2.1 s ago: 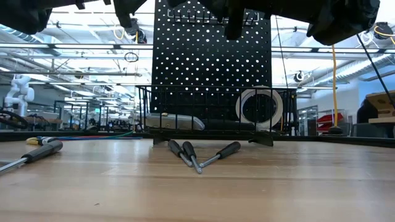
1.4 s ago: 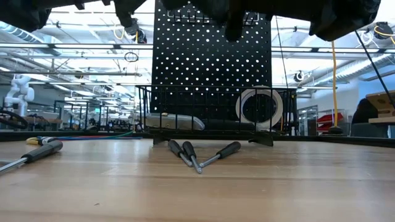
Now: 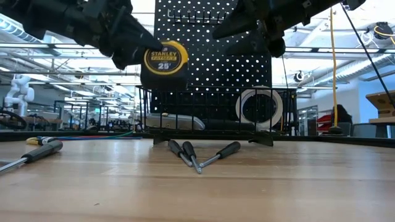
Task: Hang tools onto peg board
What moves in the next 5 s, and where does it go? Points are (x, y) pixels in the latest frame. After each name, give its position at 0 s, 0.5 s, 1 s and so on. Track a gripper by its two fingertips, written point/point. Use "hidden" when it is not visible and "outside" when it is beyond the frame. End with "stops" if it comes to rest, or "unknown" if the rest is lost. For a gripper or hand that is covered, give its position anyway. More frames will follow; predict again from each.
yellow and black tape measure: (165, 66) (159, 76) (163, 87) (165, 88) (165, 88) (166, 88) (166, 88) (166, 88) (168, 89) (172, 90) (172, 91)
robot's left gripper: (161, 55)/(160, 45) (158, 65)/(156, 56) (162, 76)/(161, 70) (160, 79)/(160, 73) (160, 80)/(159, 74) (158, 84)/(156, 79) (161, 78)/(160, 72) (160, 78)/(160, 72) (160, 80)/(159, 73) (158, 90)/(158, 83) (158, 93)/(156, 86)
robot's right gripper: (211, 36)/(224, 51) (210, 34)/(223, 50) (186, 14)/(198, 39) (181, 44)/(181, 44) (156, 61)/(156, 61) (157, 54)/(157, 54) outside outside outside outside (211, 1)/(211, 1)

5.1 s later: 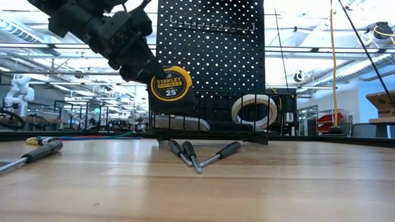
yellow and black tape measure: (172, 91) (172, 95) (172, 98) stops
robot's left gripper: (157, 93)/(156, 86) (158, 93)/(156, 86) (160, 90)/(158, 80) (162, 66)/(158, 55) (177, 63)/(178, 59) (179, 72)/(179, 72) (181, 50)/(181, 50) (180, 78)/(180, 78) (178, 52)/(178, 52) (179, 60)/(180, 59) (159, 2)/(159, 2)

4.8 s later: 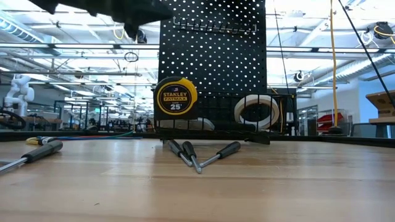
black screwdriver with red cap: (223, 154) (223, 154) (223, 154) (223, 154) (223, 154) (223, 154) (221, 154) (228, 153) (269, 153) (284, 49) (292, 5)
robot's left gripper: (170, 15)/(170, 15) outside outside (106, 26)/(106, 25) (115, 25)/(115, 25) (106, 16)/(105, 15) (106, 18)/(105, 17) (105, 18)/(105, 18) (108, 21)/(107, 21) (120, 5)/(119, 5) (140, 19)/(140, 18)
robot's right gripper: (214, 3)/(214, 3) outside outside outside (230, 61)/(230, 61) (214, 105)/(215, 105) (221, 118)/(240, 123) (217, 151)/(235, 154) (251, 155)/(254, 154) (255, 44)/(257, 45) outside

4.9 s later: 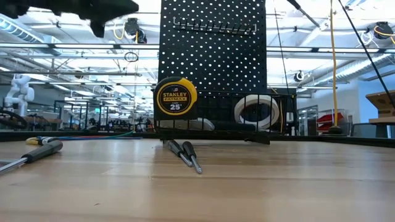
black screwdriver with red cap: (295, 4) (281, 6) (274, 3) (267, 1) (264, 0) (261, 2) (255, 12) (251, 17) (245, 20) (246, 28) (247, 36)
robot's left gripper: (137, 7)/(137, 7) (138, 14)/(138, 14) outside outside outside outside outside stops
robot's right gripper: outside outside outside outside outside outside outside/(252, 1) (249, 4)/(250, 5) (239, 12)/(240, 12) (241, 14)/(242, 15) (241, 19)/(249, 20)

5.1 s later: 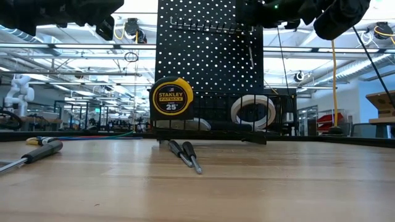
black-handled screwdriver: (30, 157) (30, 157) (30, 157) (30, 157) (30, 157) (30, 157) (30, 157) (30, 157) (29, 157) (29, 157) (63, 125)
robot's left gripper: (121, 1)/(121, 1) (120, 0)/outside (120, 0)/outside outside (99, 6)/(98, 5) (78, 49)/(77, 49) (28, 70)/(23, 70) (63, 106)/(20, 114) (65, 129)/(24, 139) (63, 150)/(21, 158) (48, 151)/(39, 153)
robot's right gripper: (240, 19)/(249, 20) (243, 14)/(252, 15) outside outside (215, 38)/(221, 57) (189, 74)/(202, 88) (180, 66)/(194, 78) (180, 64)/(194, 77) stops

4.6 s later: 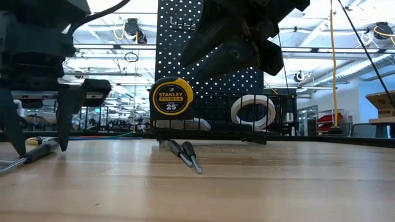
black-handled screwdriver: (28, 157) (72, 117) (116, 77) (151, 44) (150, 40) (149, 36) (151, 29) (184, 10) (213, 4) (230, 2) (247, 0)
robot's left gripper: (62, 151)/(22, 159) (51, 146)/(42, 148) (85, 75)/(77, 78) (131, 42)/(126, 47) (134, 22)/(129, 29) (125, 22)/(120, 28) (135, 16)/(122, 27) outside outside outside outside
robot's right gripper: (180, 63)/(194, 75) (181, 61)/(196, 75) (153, 20)/(168, 43) (124, 29)/(144, 58) (118, 23)/(138, 52) (123, 29)/(126, 34) (123, 21)/(125, 24) (157, 8)/(158, 9) outside (242, 5)/(243, 5) outside

